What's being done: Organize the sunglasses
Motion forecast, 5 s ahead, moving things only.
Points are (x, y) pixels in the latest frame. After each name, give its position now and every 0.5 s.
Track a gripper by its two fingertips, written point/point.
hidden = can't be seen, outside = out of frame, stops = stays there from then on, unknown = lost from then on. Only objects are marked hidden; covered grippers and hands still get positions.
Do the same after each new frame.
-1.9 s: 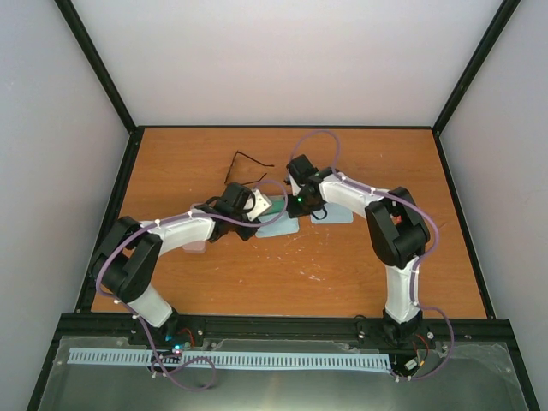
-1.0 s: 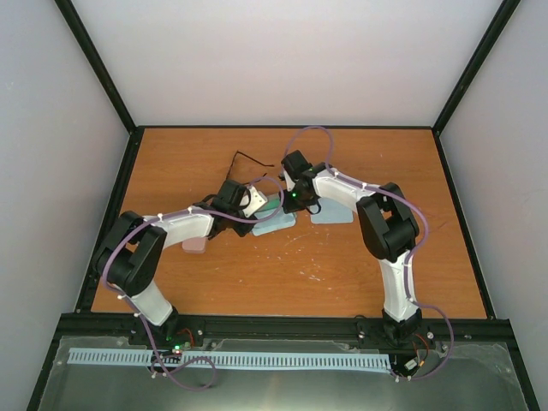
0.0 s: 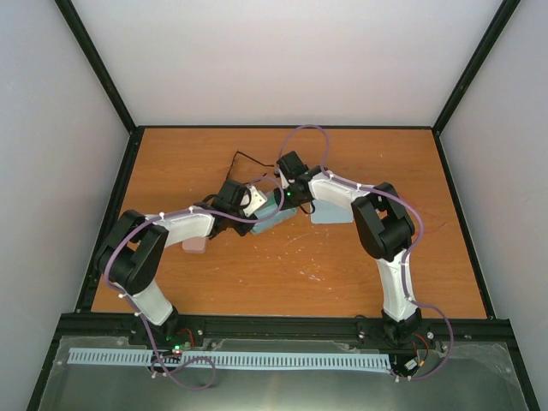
pink sunglasses: (408, 215) (408, 215) (408, 215) (408, 215) (408, 215) (408, 215) (408, 215) (407, 215) (400, 215) (381, 211) (377, 208)
robot's left gripper: (251, 215)/(252, 217) (249, 214)/(252, 218) (247, 216)/(255, 223) (237, 207)/(257, 225) (227, 205)/(248, 224) (220, 202)/(241, 219) stops
robot's right gripper: (282, 203)/(282, 203) (280, 205)/(286, 204) (285, 204)/(298, 201) (302, 198)/(318, 195) (383, 195)/(390, 197) (412, 221)/(413, 221) (411, 228)/(412, 228) (413, 230)/(413, 230) (401, 229)/(401, 229) (365, 216)/(366, 216) (371, 182)/(385, 182)

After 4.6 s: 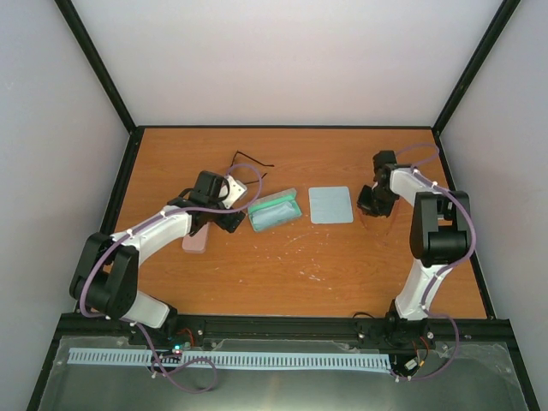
pink sunglasses: (378, 211) (377, 208) (376, 208) (376, 207) (376, 206) (378, 203) (378, 203) (373, 174) (314, 199) (293, 193) (275, 186)
robot's left gripper: (222, 200)/(242, 217) (217, 200)/(238, 216) (211, 194)/(231, 211) (212, 195)/(232, 211) (213, 194)/(233, 209) (213, 192)/(233, 207) (215, 191)/(235, 206) (227, 159)/(246, 174) (250, 136)/(263, 145) (262, 151)/(274, 160) (271, 150)/(282, 160)
robot's right gripper: (364, 213)/(366, 213) (372, 183)/(385, 182) (374, 206)/(384, 195) (375, 208)/(381, 195) (373, 207)/(378, 195) (374, 204)/(375, 201) (374, 206)/(375, 204) (370, 172)/(372, 171) (310, 198)/(311, 198) (279, 202)/(280, 202) (267, 181)/(268, 182)

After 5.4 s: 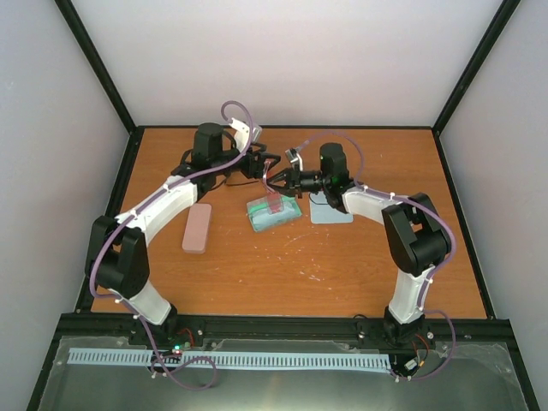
pink sunglasses: (271, 187) (282, 187) (286, 176) (279, 183) (278, 193) (275, 188) (271, 180) (278, 171) (277, 161) (278, 175) (273, 164)
robot's left gripper: (268, 149)/(281, 160) (247, 143)/(268, 155) (246, 170)/(255, 176) (264, 172)/(273, 179) (265, 162)/(274, 170) (264, 158)/(273, 165) (260, 151)/(271, 159) (260, 163)/(275, 174) (262, 165)/(275, 175) (226, 128)/(235, 132) (249, 136)/(255, 140)
robot's right gripper: (264, 183)/(265, 183) (279, 184)/(280, 185) (284, 173)/(285, 174) (275, 177)/(276, 178) (273, 191)/(274, 192) (266, 184)/(267, 184) (263, 172)/(264, 173) (273, 169)/(274, 169) (271, 156)/(272, 157) (275, 175)/(275, 176) (264, 164)/(265, 164)

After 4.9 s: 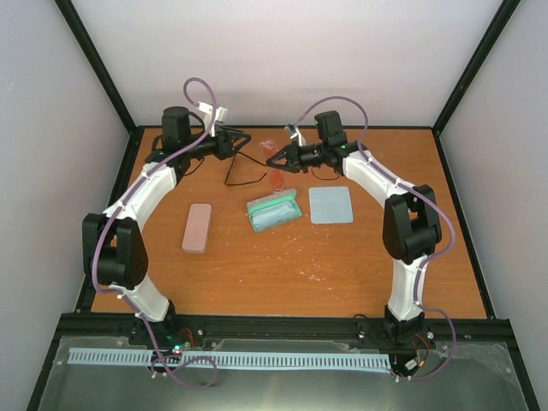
pink sunglasses: (274, 165) (270, 158) (276, 158) (279, 146) (278, 153) (276, 170) (287, 179) (302, 184) (301, 192) (294, 199) (284, 206)
robot's left gripper: (244, 134)/(250, 138) (258, 143)/(263, 147) (259, 155)/(267, 160) (264, 173)/(266, 176) (274, 186)/(276, 190) (272, 171)/(275, 175) (248, 158)/(249, 158) (246, 194)/(246, 194) (255, 196)/(255, 196) (263, 205)/(263, 205) (266, 205)/(266, 205)
robot's right gripper: (267, 164)/(268, 165) (262, 164)/(262, 164) (264, 153)/(265, 154) (278, 140)/(279, 140) (265, 159)/(265, 160) (266, 164)/(267, 165) (278, 176)/(278, 177) (301, 185)/(302, 186) (297, 191)/(298, 192) (294, 195)/(295, 196) (279, 201)/(280, 202)

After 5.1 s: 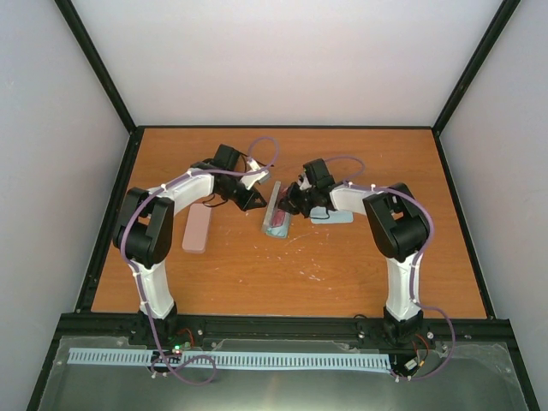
grey glasses case with green lining: (277, 211) (278, 210) (278, 210) (279, 210) (281, 210) (282, 211) (285, 210) (282, 209) (282, 211) (295, 213) (296, 213)
robot's left gripper: (266, 205)/(266, 205) (266, 204)/(266, 204) (267, 205)/(267, 205) (267, 205)/(267, 205) (267, 207)/(267, 207) (271, 207)/(271, 207) (276, 207)/(276, 207) (278, 207)/(278, 207) (282, 210)/(283, 211) (251, 153)/(259, 159) (245, 178)/(252, 182)
robot's right gripper: (276, 206)/(277, 206) (277, 213)/(278, 215) (273, 207)/(278, 211) (277, 208)/(285, 213) (286, 204)/(291, 207) (298, 211)/(298, 211) (295, 214)/(296, 214) (294, 214)/(294, 214) (288, 214)/(289, 214) (297, 202)/(301, 203) (306, 238)/(306, 238)

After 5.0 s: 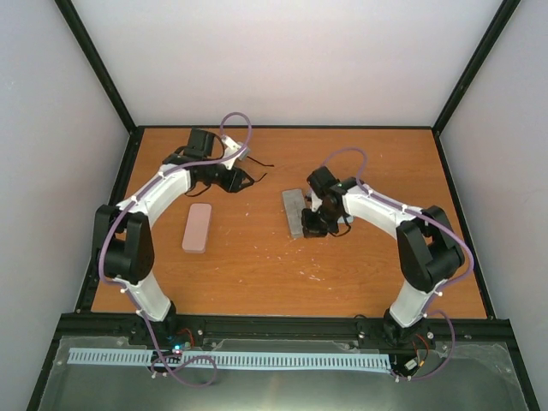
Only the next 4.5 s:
grey glasses case with green lining: (296, 213) (296, 213) (289, 185) (287, 172) stops
pink glasses case: (197, 228) (197, 228) (197, 228) (197, 228) (197, 228) (201, 227) (210, 224) (220, 221) (234, 222) (239, 225)
robot's left gripper: (246, 178)/(253, 182) (235, 181)/(243, 186) (220, 181)/(228, 185) (188, 183)/(196, 187) (172, 212)/(177, 214) (187, 236)/(192, 238) (199, 229)/(204, 231) (200, 221)/(205, 223) (221, 210)/(226, 212) (227, 218)/(231, 220)
robot's right gripper: (305, 235)/(305, 235) (299, 239)/(300, 239) (286, 209)/(286, 209) (290, 196)/(291, 196) (283, 189)/(286, 188) (271, 203)/(279, 201) (255, 217)/(268, 210) (226, 216)/(239, 206) (224, 218)/(239, 206) (242, 222)/(262, 216)

